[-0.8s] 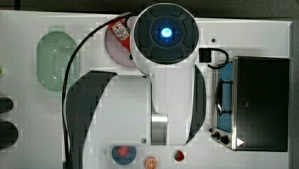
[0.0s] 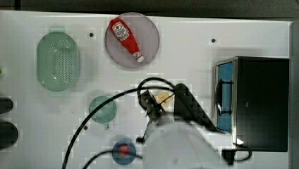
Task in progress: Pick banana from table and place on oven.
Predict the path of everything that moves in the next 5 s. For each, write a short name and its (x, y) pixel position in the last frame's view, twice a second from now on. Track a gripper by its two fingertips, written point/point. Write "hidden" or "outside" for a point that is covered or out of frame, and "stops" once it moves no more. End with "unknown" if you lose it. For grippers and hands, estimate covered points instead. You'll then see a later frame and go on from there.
peeled yellow banana: (160, 100) (160, 100) (160, 100) hidden hidden hidden (175, 79) (207, 85) (250, 93) hidden hidden
gripper: (172, 131)/(151, 101) (168, 106)/(154, 86) (163, 113)/(152, 97) (162, 114)/(153, 100) (156, 109)/(151, 102) (156, 103)/(152, 97) (161, 93)/(155, 84) (201, 89)/(195, 78) (259, 101)/(254, 91) (282, 118)/(276, 110) (291, 116)/(274, 101)

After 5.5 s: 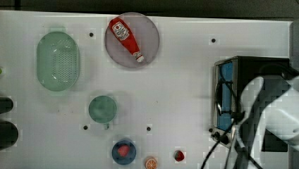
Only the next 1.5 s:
gripper: (274, 111)/(251, 95) (213, 79)/(190, 62) (159, 95)/(134, 74) (189, 101)/(162, 71)

